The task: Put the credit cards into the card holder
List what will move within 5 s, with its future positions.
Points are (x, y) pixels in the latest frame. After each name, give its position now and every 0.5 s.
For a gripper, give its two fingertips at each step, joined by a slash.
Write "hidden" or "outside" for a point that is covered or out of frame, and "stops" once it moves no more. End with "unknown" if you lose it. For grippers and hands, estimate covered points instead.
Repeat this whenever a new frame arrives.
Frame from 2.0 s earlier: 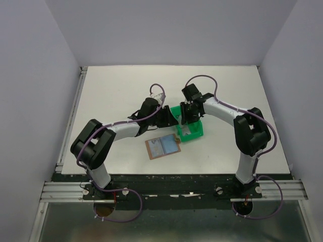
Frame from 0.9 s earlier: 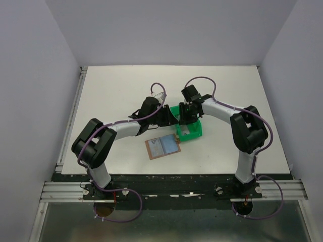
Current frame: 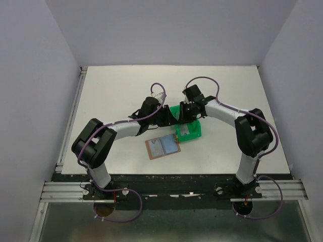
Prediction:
silver credit card with black stripe: (177, 116) (179, 115) (191, 114) (184, 124) (176, 130) (173, 130) (173, 130) (173, 131) (172, 133) (173, 134) (174, 136)
silver credit card: (177, 116) (179, 115) (191, 114) (184, 124) (176, 130) (173, 130) (173, 130) (173, 131) (172, 133) (173, 134) (174, 136)
robot's left gripper: (176, 122)/(178, 122) (175, 122)/(178, 122) (175, 119)/(179, 118) (166, 120)/(170, 121) (158, 127)/(162, 128) (162, 128)/(166, 130) (170, 130)/(174, 132) (173, 129)/(174, 129) (171, 132)/(171, 132) (170, 137)/(170, 137) (173, 134)/(173, 134)
robot's right gripper: (178, 123)/(181, 123) (182, 122)/(182, 122) (193, 118)/(193, 118) (189, 130)/(189, 130) (181, 136)/(181, 136) (178, 135)/(178, 135) (178, 136)/(178, 136) (178, 136)/(178, 136) (180, 138)/(181, 137) (182, 135)/(185, 135) (181, 137)/(185, 138)

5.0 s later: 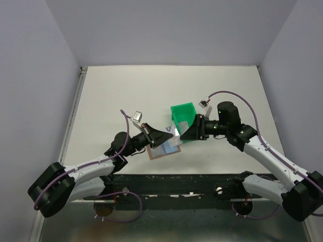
silver credit card with black stripe: (174, 136) (174, 137) (174, 137) (174, 137) (174, 137) (174, 137) (174, 137) (172, 139) (165, 138) (152, 136) (142, 137)
silver credit card: (174, 136) (174, 137) (175, 137) (175, 136) (176, 136) (176, 136) (177, 135) (180, 134) (185, 131) (189, 134) (190, 138)
robot's left gripper: (172, 134)/(172, 134) (174, 135)/(174, 135) (174, 134)/(174, 134) (174, 134)/(174, 134) (174, 134)/(174, 134) (174, 135)/(174, 134) (174, 135)/(174, 135) (173, 137)/(173, 137) (167, 139)/(167, 139) (145, 133)/(145, 133) (138, 134)/(140, 131)
robot's right gripper: (181, 137)/(185, 138) (178, 136)/(182, 137) (177, 137)/(179, 137) (177, 136)/(179, 136) (179, 136)/(181, 136) (180, 136)/(181, 136) (182, 135)/(182, 135) (185, 133)/(185, 133) (191, 130)/(191, 130) (194, 135)/(194, 135) (195, 138)/(195, 138)

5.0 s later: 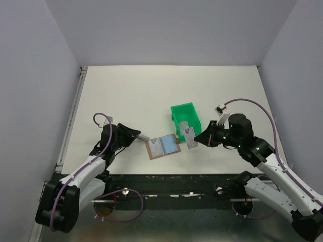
silver credit card: (190, 138) (186, 139) (179, 137) (179, 137) (179, 137) (182, 138) (186, 140) (187, 142) (188, 141) (180, 139) (181, 136)
robot's left gripper: (138, 134)/(140, 131) (140, 130)/(143, 127) (161, 129)/(162, 130) (169, 135)/(170, 136) (176, 135)/(176, 135) (181, 135)/(181, 135) (185, 138)/(185, 138) (186, 140)/(186, 140) (173, 135)/(175, 136) (159, 143)/(163, 143) (158, 146)/(162, 146)
robot's right gripper: (195, 138)/(195, 138) (191, 139)/(191, 139) (184, 137)/(184, 137) (183, 137)/(183, 137) (183, 138)/(183, 138) (184, 139)/(185, 139) (186, 141)/(187, 140) (187, 141)/(187, 141) (189, 139)/(189, 139) (180, 138)/(180, 138) (183, 133)/(183, 133)

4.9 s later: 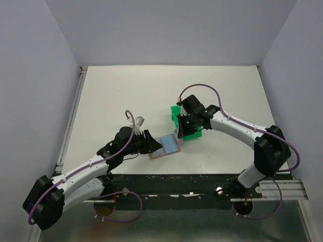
green plastic bin: (186, 122) (194, 116) (198, 114) stops
silver credit card: (179, 137) (188, 134) (188, 136) (180, 139) (179, 141) (179, 143) (178, 145) stops
robot's right gripper: (179, 136)/(179, 136) (198, 128)/(198, 128) (176, 137)/(176, 137) (176, 140)/(176, 140) (179, 142)/(179, 142) (179, 144)/(179, 144) stops

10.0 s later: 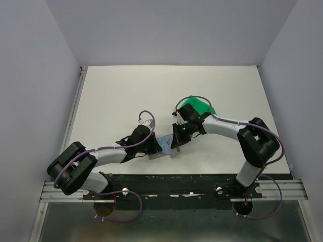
silver credit card: (172, 147) (168, 147) (164, 147) (163, 147) (164, 146) (165, 146) (165, 146) (164, 145) (163, 144) (161, 142) (160, 140)
robot's left gripper: (162, 149)/(162, 149) (162, 145)/(162, 145) (158, 141)/(158, 141) (151, 146)/(151, 146) (148, 150)/(148, 150) (146, 152)/(146, 152) (147, 150)/(147, 150) stops
robot's right gripper: (172, 148)/(172, 148) (168, 146)/(168, 146) (163, 146)/(163, 146) (163, 147)/(163, 147) (165, 145)/(165, 145) (165, 146)/(165, 146) (165, 146)/(165, 146) (163, 145)/(163, 145) (162, 144)/(162, 144) (162, 141)/(162, 141) (160, 140)/(160, 140)

